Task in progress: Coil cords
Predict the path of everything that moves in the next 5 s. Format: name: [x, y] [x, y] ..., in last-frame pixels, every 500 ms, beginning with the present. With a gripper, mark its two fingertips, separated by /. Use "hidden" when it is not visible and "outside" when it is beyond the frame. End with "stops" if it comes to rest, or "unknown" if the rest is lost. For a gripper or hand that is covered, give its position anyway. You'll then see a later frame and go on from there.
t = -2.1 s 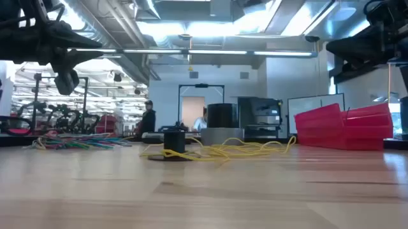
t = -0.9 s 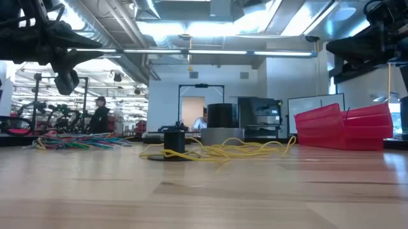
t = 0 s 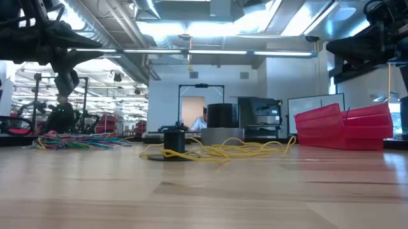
robot's left gripper: [104, 55]/[103, 50] [104, 55]/[103, 50] [104, 55]/[103, 50] [104, 55]/[103, 50] [107, 50]/[106, 46] outside [176, 9]/[176, 7] [193, 47]/[193, 46] [196, 20]/[196, 18] [159, 65]/[148, 68] [159, 113]/[145, 123]
robot's right gripper: [329, 47]/[327, 48] [329, 47]/[327, 48] [329, 47]/[327, 48] [327, 47]/[326, 48] [327, 46]/[326, 47] [327, 14]/[325, 15] outside [274, 11]/[273, 12] [259, 24]/[257, 28] [260, 27]/[257, 30] [261, 28]/[257, 31]

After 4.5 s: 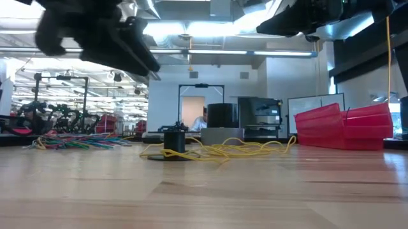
black spool: [174, 146] [178, 142] [181, 139] [189, 117] [212, 20] [198, 20] [196, 26] [196, 28] [196, 28] [196, 29] [191, 26]
yellow cord: [220, 150] [221, 150] [221, 149] [223, 145] [231, 127] [223, 121] stops
robot's left gripper: [159, 65]/[148, 68] [159, 113]/[145, 123] [177, 122]/[165, 136] [186, 117]/[186, 117] [204, 7]/[204, 7] [192, 16]/[192, 16] [191, 18]/[191, 18] stops
robot's right gripper: [260, 27]/[257, 30] [261, 28]/[257, 31] [262, 31]/[258, 34] [261, 32]/[258, 35] [263, 9]/[263, 14] [248, 8]/[246, 14] outside/[207, 5] [206, 4]/[203, 17] [203, 4]/[200, 17] outside/[197, 6] outside/[194, 2]

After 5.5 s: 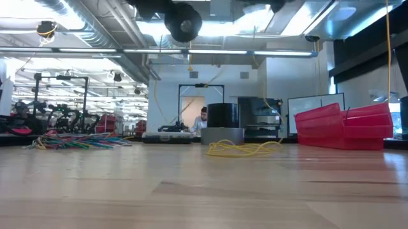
black spool: [183, 22] [186, 10] [203, 4] hidden hidden [196, 5] [198, 18] [202, 38] [205, 51] [214, 41] [207, 12]
yellow cord: [224, 121] [230, 136] [229, 137] [227, 137] [229, 135] [238, 133] [241, 134] [240, 136] [238, 138] [235, 138] [232, 137]
robot's left gripper: [178, 11]/[178, 11] outside outside outside outside outside [189, 15]/[189, 15] [201, 32]/[201, 32] [199, 43]/[199, 43] [210, 35]/[210, 35] [199, 3]/[199, 3]
robot's right gripper: outside [272, 45]/[272, 47] [226, 34]/[228, 36] [199, 55]/[202, 53] [196, 60]/[199, 59] [218, 46]/[218, 46] [240, 37]/[240, 37] [246, 36]/[246, 36] [219, 20]/[220, 20] [206, 29]/[206, 29] [207, 49]/[208, 49]

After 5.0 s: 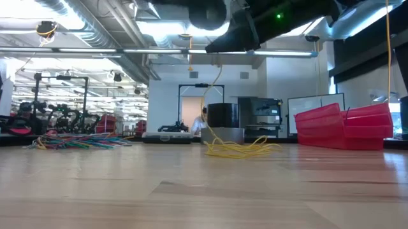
black spool: [207, 12] [199, 7] [191, 2] [193, 2] [193, 3] [192, 18] [196, 38] [208, 42] [211, 15] [209, 11] [209, 9]
robot's left gripper: [199, 3]/[199, 3] outside outside outside outside [187, 9]/[187, 9] [188, 38]/[188, 38] [203, 33]/[203, 33] [203, 3]/[203, 3] [202, 2]/[202, 2] outside
robot's right gripper: [207, 49]/[208, 49] [220, 47]/[223, 46] [216, 38]/[216, 40] [191, 72]/[193, 71] [206, 75]/[206, 74] [239, 46]/[239, 46] [221, 25]/[221, 25] [199, 34]/[199, 34] [200, 51]/[200, 51] [228, 57]/[229, 57] [212, 71]/[211, 70]

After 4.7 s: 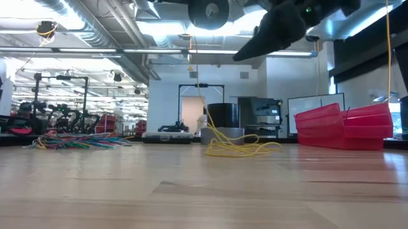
black spool: [208, 10] [210, 8] [210, 8] [199, 4] [194, 24] [200, 33] [207, 38] [213, 20] [209, 12] [204, 9] [201, 5]
robot's left gripper: [201, 2]/[201, 2] outside outside outside [189, 15]/[190, 16] [192, 37]/[192, 37] [203, 31]/[203, 31] [203, 13]/[204, 13] [203, 4]/[203, 4] outside outside
robot's right gripper: [235, 57]/[233, 59] [206, 91]/[207, 88] [201, 91]/[202, 91] [226, 80]/[226, 80] [232, 52]/[232, 52] [216, 27]/[216, 27] [194, 27]/[194, 27] [202, 48]/[202, 48] [225, 64]/[225, 65] [245, 70]/[244, 69] [210, 76]/[209, 77]

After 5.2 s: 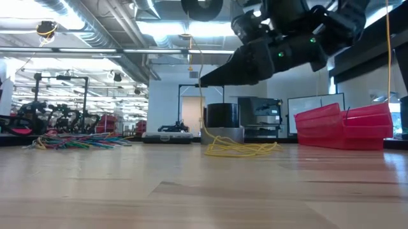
black spool: [201, 5] [200, 10] [199, 15] [201, 32] [213, 32] [220, 24] [219, 25] [218, 29] [219, 39] [221, 31] [220, 22]
yellow cord: [231, 139] [234, 139] [237, 138] stops
robot's left gripper: outside outside outside [190, 25]/[190, 25] [207, 27]/[207, 27] [216, 16]/[216, 16] [216, 14]/[216, 14] [216, 14]/[216, 14] [215, 28]/[215, 28] [218, 21]/[218, 21] [211, 5]/[211, 5]
robot's right gripper: [202, 79]/[201, 80] [198, 85]/[198, 85] [212, 72]/[212, 72] [229, 34]/[229, 34] [212, 19]/[212, 19] [206, 28]/[206, 29] [206, 18]/[206, 19] [201, 13]/[201, 14] [206, 26]/[206, 27] [204, 35]/[204, 35] [214, 51]/[214, 50]

